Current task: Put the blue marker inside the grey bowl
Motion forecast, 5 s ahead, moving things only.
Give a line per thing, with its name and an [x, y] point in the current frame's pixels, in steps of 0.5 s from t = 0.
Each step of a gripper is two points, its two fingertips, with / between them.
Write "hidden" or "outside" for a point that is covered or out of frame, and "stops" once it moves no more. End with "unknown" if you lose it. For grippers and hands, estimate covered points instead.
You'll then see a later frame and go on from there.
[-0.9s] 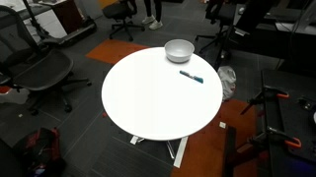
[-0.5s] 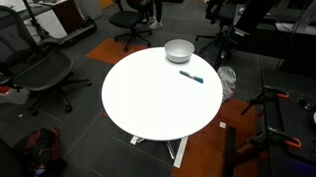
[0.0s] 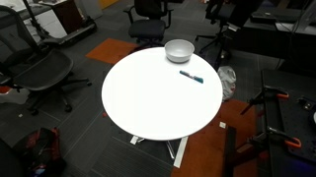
blue marker: [191, 77] [191, 77] [191, 77] [191, 77] [191, 77] [191, 77] [191, 77] [191, 77] [192, 76] [185, 68] [180, 43]
black office chair: [149, 24] [167, 28] [175, 29] stops
gripper: [244, 13]/[228, 35] [224, 30]/[211, 45] [216, 46]/[206, 59] [209, 58]/[201, 70] [201, 62]/[194, 74] [197, 65]/[189, 76] [195, 67]/[187, 78] [191, 72]/[187, 77] [189, 73]/[187, 75] [182, 65]/[180, 67] [177, 39]/[174, 41]

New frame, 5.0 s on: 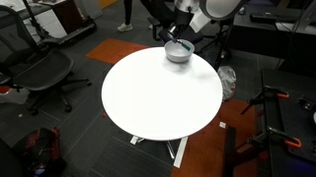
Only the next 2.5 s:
blue marker: [180, 43] [181, 31] [183, 33] [180, 41] [178, 49] [177, 54]
black electric scooter: [60, 33] [60, 33] [60, 33] [72, 32] [91, 29] [112, 27]
gripper: [177, 39]/[174, 41] [179, 28]/[176, 30] [182, 32]/[179, 33] [180, 37]/[178, 39] [181, 38]/[174, 42] [183, 35]/[171, 42]

